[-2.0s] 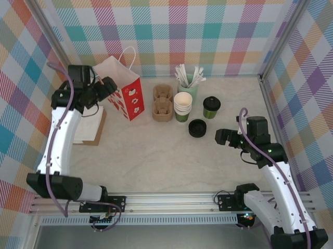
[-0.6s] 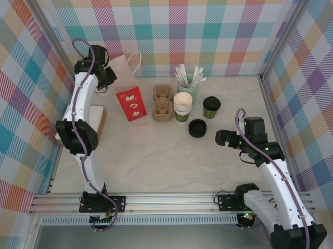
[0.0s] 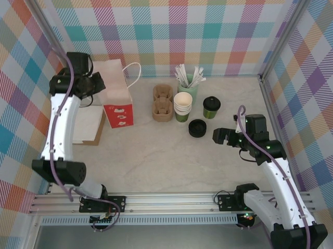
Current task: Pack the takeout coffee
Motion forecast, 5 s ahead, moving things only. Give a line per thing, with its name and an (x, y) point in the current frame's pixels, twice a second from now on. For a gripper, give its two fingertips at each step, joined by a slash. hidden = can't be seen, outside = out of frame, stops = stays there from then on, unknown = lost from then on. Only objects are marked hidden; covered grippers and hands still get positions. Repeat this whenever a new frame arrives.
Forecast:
red and white paper bag: (114, 94) (123, 127) (129, 132) (135, 136) (138, 138) (138, 138) (138, 138) (138, 138) (138, 138) (133, 138) (121, 136)
robot's left gripper: (97, 86)/(97, 85) (107, 117)/(107, 117) (121, 127)/(121, 126) (117, 125)/(127, 121) (103, 116)/(118, 111) (88, 117)/(106, 112) (88, 117)/(106, 112) (100, 119)/(116, 114) (117, 124)/(126, 121) (117, 125)/(117, 125) (106, 123)/(106, 123)
robot's right gripper: (215, 134)/(233, 136) (211, 132)/(226, 134) (210, 133)/(224, 135) (210, 130)/(223, 131) (198, 109)/(210, 107) (170, 95)/(178, 90) (159, 103)/(166, 98) (156, 108)/(162, 103) (156, 109)/(163, 104) (154, 111)/(161, 106) (152, 116)/(160, 110)

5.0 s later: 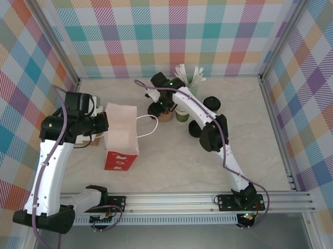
single brown pulp cup carrier: (163, 102) (163, 104) (164, 112) (164, 115) stops
stack of brown pulp cup carriers: (163, 104) (163, 105) (164, 113) (164, 116) stops
robot's right gripper: (152, 116)/(160, 110) (154, 120)/(161, 115) (157, 131)/(163, 126) (156, 123)/(163, 114) (160, 121)/(165, 109) (161, 120)/(166, 108) (162, 120)/(165, 111) stops

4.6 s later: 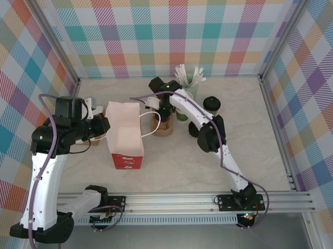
robot's right gripper: (161, 119)/(164, 112) (161, 118)/(163, 112) (161, 115)/(163, 109) (162, 115)/(164, 108) (162, 116)/(165, 109) (160, 118)/(164, 108) (159, 120)/(163, 111) (157, 130)/(161, 122) (158, 133)/(162, 126) (159, 131)/(161, 126) (159, 130)/(160, 127)

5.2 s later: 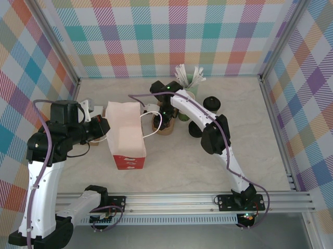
red and white paper bag: (126, 135) (126, 135) (127, 135) (129, 137) (135, 141) (137, 141) (132, 135) (129, 124) (128, 115) (128, 109) (128, 109)
single brown pulp cup carrier: (166, 116) (167, 114) (167, 113) (167, 112) (167, 112) (171, 116) (172, 118) stops
stack of brown pulp cup carriers: (166, 117) (167, 116) (167, 114) (168, 114) (168, 114) (171, 118) (172, 120) stops
stack of green paper cups: (185, 106) (186, 106) (186, 106) (186, 105) (187, 106) (191, 106) (193, 107) stops
robot's left gripper: (109, 124)/(109, 124) (109, 124)/(109, 124) (109, 124)/(109, 124) (111, 127)/(111, 127) (119, 130)/(119, 130) (120, 129)/(120, 129) (115, 123)/(115, 123) (110, 107)/(110, 107) (110, 97)/(110, 97) (106, 95)/(112, 90) (104, 118)/(111, 113)
robot's right gripper: (159, 129)/(160, 126) (159, 125)/(160, 123) (160, 119)/(161, 118) (161, 117)/(162, 117) (162, 112)/(162, 111) (165, 121)/(165, 120) (168, 123)/(168, 123) stops

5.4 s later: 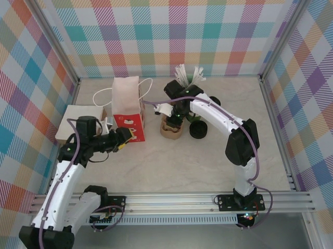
single brown pulp cup carrier: (174, 119) (174, 119) (174, 119) (174, 120) (174, 120) (174, 119) (174, 117) (174, 115) (180, 111) (182, 107) (180, 104)
robot's left gripper: (128, 140)/(133, 135) (147, 143)/(152, 137) (153, 142)/(158, 135) (156, 138)/(162, 130) (157, 138)/(163, 131) (156, 140)/(162, 133) (156, 140)/(161, 133) (153, 141)/(160, 133) (147, 135)/(155, 127) (153, 117)/(159, 109) (166, 115)/(172, 108)
robot's right gripper: (170, 125)/(170, 124) (170, 125)/(170, 125) (170, 126)/(170, 125) (170, 127)/(170, 126) (170, 127)/(170, 127) (169, 124)/(169, 124) (170, 118)/(170, 118) (171, 114)/(171, 114) (178, 116)/(178, 116) (181, 120)/(181, 120) (180, 119)/(180, 118)

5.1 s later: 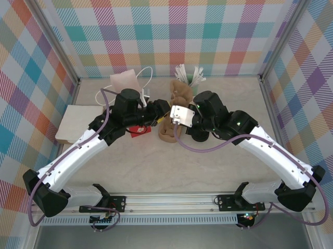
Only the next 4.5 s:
single brown pulp cup carrier: (180, 104) (178, 104) (179, 108) (179, 112) (179, 114) (178, 115) (181, 117) (188, 121) (195, 126) (196, 127)
robot's left gripper: (167, 114)/(172, 108) (172, 110)/(173, 109) (170, 115)/(170, 115) (167, 125)/(167, 125) (167, 125)/(167, 125) (167, 125)/(167, 125) (152, 119)/(161, 119) (100, 100)/(113, 95) (104, 99)/(117, 94) (113, 94)/(114, 93)
robot's right gripper: (179, 119)/(179, 119) (178, 120)/(178, 120) (182, 134)/(186, 119) (181, 126)/(187, 109) (176, 123)/(182, 108) (176, 120)/(179, 113) (179, 119)/(181, 112) (187, 125)/(191, 118) (193, 131)/(197, 124) (194, 132)/(197, 125)

